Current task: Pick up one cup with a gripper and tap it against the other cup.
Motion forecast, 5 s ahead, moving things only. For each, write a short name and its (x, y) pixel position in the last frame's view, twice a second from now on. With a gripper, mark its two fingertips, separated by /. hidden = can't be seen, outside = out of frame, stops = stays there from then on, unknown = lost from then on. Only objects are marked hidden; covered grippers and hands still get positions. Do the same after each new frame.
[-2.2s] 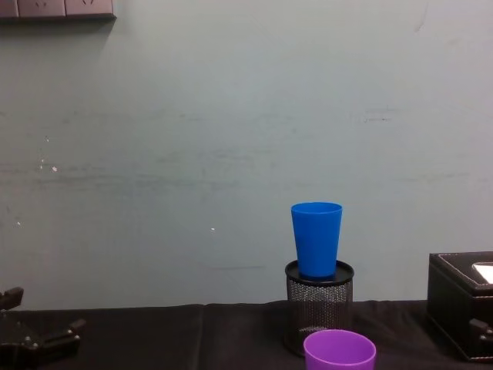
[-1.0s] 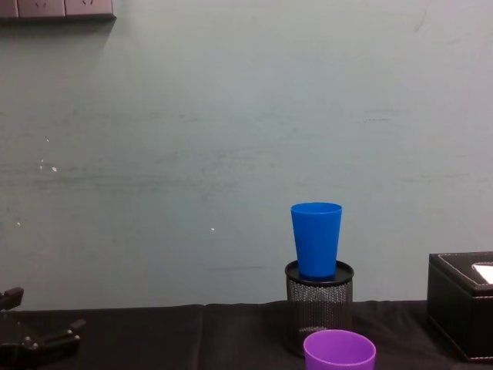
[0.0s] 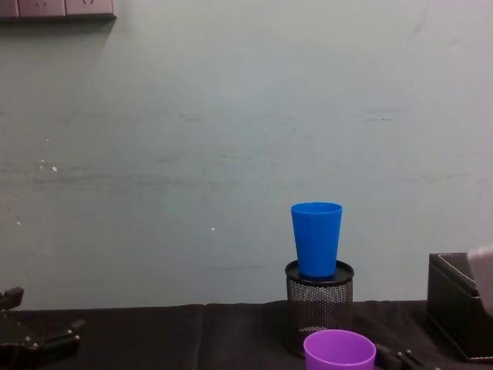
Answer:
purple plastic cup: (340, 361) (340, 361) (346, 345) (372, 298) stops
right gripper: (312, 368)/(377, 350) (300, 368)/(364, 345) (307, 344)/(370, 324) (329, 281)/(394, 267) stops

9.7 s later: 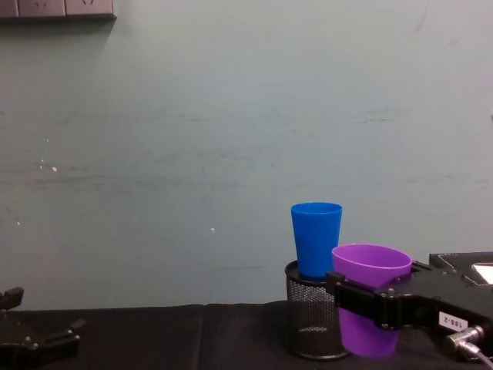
purple plastic cup: (371, 299) (371, 299) (371, 299) (371, 299) (371, 299) (371, 299) (369, 297) (359, 285) (339, 265) (333, 255) (331, 251)
right gripper: (328, 281)/(393, 268) (328, 281)/(393, 268) (328, 281)/(393, 268) (328, 281)/(393, 268) (328, 281)/(393, 268) (328, 281)/(393, 268) (327, 280)/(391, 267) (320, 269)/(377, 257) (304, 252)/(348, 242) (300, 242)/(340, 234) (298, 238)/(338, 231)

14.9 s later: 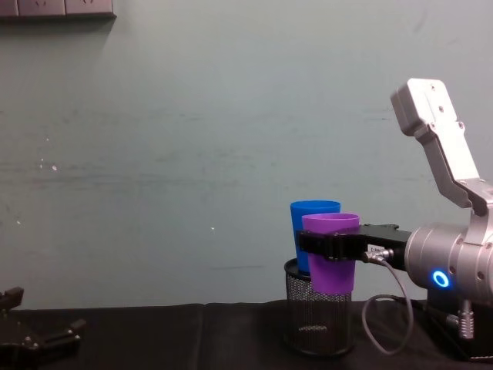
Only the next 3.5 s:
purple plastic cup: (331, 252) (331, 252) (334, 269) (335, 325) (337, 345) (339, 354) (340, 360) (340, 360)
right gripper: (299, 239)/(338, 231) (299, 239)/(338, 231) (300, 254)/(343, 245) (297, 314)/(352, 298) (306, 308)/(367, 292) (318, 284)/(384, 269) (354, 272)/(421, 259) (424, 279)/(489, 270)

